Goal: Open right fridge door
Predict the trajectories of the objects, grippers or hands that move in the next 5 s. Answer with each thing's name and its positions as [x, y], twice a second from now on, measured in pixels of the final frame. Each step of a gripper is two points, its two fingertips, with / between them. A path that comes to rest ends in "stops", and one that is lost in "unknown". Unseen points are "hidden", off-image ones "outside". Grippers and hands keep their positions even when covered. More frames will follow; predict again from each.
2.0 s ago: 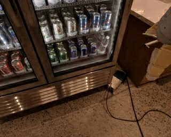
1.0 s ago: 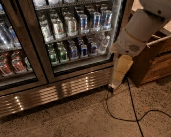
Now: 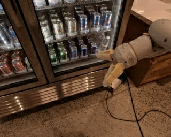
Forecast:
robot gripper: [96, 55]/[105, 85] [95, 55]/[104, 85] [93, 56]/[103, 86] [92, 57]/[103, 85] [93, 58]/[101, 85] [89, 53]/[95, 81] [86, 48]/[92, 79] [81, 50]/[93, 80] [76, 51]/[94, 81] [74, 53]/[95, 83] [75, 55]/[93, 87]

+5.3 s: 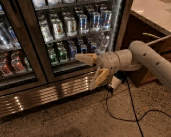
steel-framed glass fridge door: [77, 36] [77, 36] [78, 37] [78, 39] [88, 41] [99, 44] [102, 45] stops
robot gripper: [75, 56]/[91, 89] [73, 46]/[89, 77] [71, 38]/[87, 69] [69, 29]/[86, 64] [68, 26]/[85, 62] [68, 27]/[85, 62] [69, 27]/[84, 62] [70, 27]/[83, 63] [72, 26]/[81, 62] [62, 15]/[69, 52] [58, 14]/[63, 50]

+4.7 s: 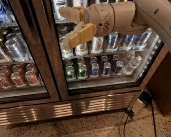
steel-framed glass fridge door: [102, 45] [102, 45] [102, 45] [117, 49] [117, 49] [117, 49] [117, 48] [116, 46] [115, 44] [75, 45] [59, 46]
robot gripper: [59, 11]/[65, 48] [57, 15]/[63, 52] [53, 14]/[55, 45] [56, 14]/[56, 43] [56, 14]/[52, 41] [56, 14]/[49, 31] [56, 14]/[49, 26] [58, 13]/[50, 25] [59, 13]/[51, 24] [46, 22]/[47, 25] [47, 27]/[48, 31]

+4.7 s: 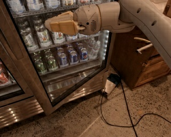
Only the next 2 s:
steel-framed glass fridge door: [59, 46] [59, 46] [60, 46] [62, 46] [63, 45]
robot gripper: [46, 22]/[46, 25] [48, 30]/[48, 33] [47, 44]/[47, 47] [45, 61]/[45, 64] [42, 77]/[43, 80]

